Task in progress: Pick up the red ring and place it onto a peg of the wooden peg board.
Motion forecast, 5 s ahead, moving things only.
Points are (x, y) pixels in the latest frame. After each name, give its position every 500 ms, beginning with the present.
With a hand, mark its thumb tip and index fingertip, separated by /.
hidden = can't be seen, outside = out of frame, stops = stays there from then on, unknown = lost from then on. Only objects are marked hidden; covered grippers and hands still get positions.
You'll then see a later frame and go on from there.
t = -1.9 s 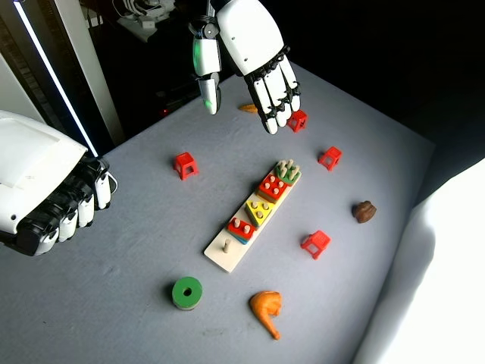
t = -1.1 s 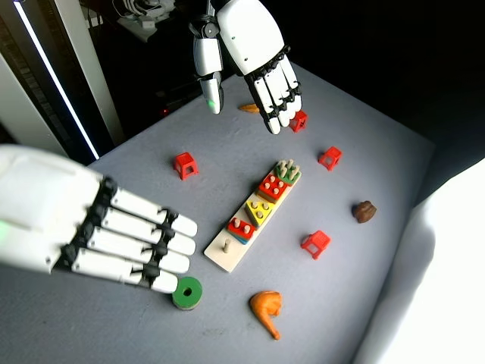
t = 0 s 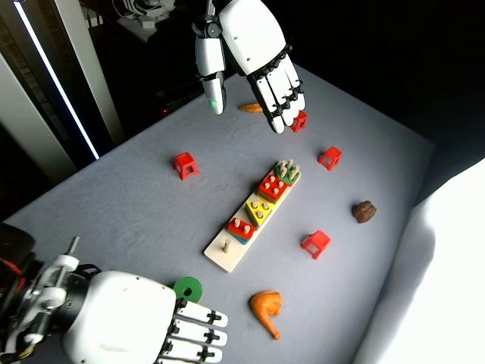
green wooden ring: (187, 293) hidden hidden hidden (161, 267) hidden hidden hidden hidden hidden hidden
left robot hand: (155, 307)/(227, 322) (168, 287)/(229, 291) (165, 292)/(227, 304) (161, 287)/(208, 295) (157, 282)/(189, 287) (155, 277)/(199, 280) (154, 271)/(209, 273) (153, 269)/(208, 270) (153, 269)/(189, 266) (153, 268)/(182, 265) (183, 247)/(212, 244)

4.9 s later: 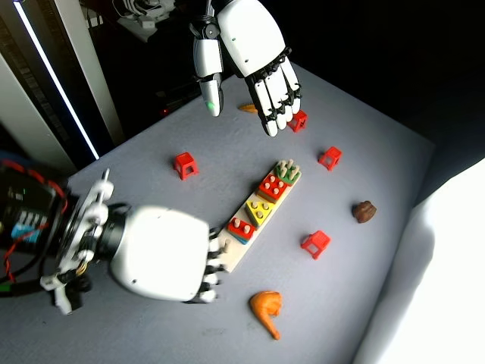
wooden peg board with colored shapes: (254, 216) (254, 216) (254, 216) (254, 216) (250, 217) (253, 219) (255, 219) (255, 219) (263, 220) (272, 220) (273, 219)
left robot hand: (176, 253)/(205, 249) (212, 226)/(240, 223) (216, 228)/(244, 224) (220, 231)/(247, 226) (213, 234)/(240, 230) (217, 239)/(245, 235) (218, 240)/(246, 237) (217, 240)/(248, 237) (222, 241)/(253, 237) (227, 241)/(259, 236) (227, 238)/(259, 232)

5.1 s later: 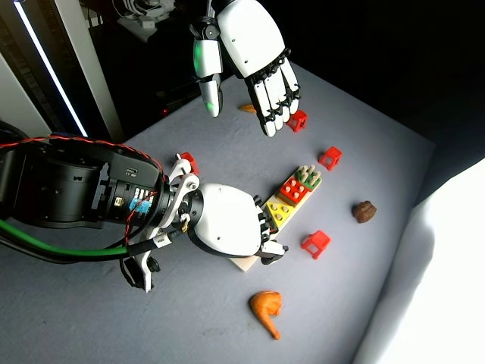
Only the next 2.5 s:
left robot hand: (226, 237)/(258, 231) (225, 238)/(258, 231) (223, 239)/(258, 231) (192, 226)/(237, 221) (161, 213)/(215, 212) (136, 203)/(199, 205)

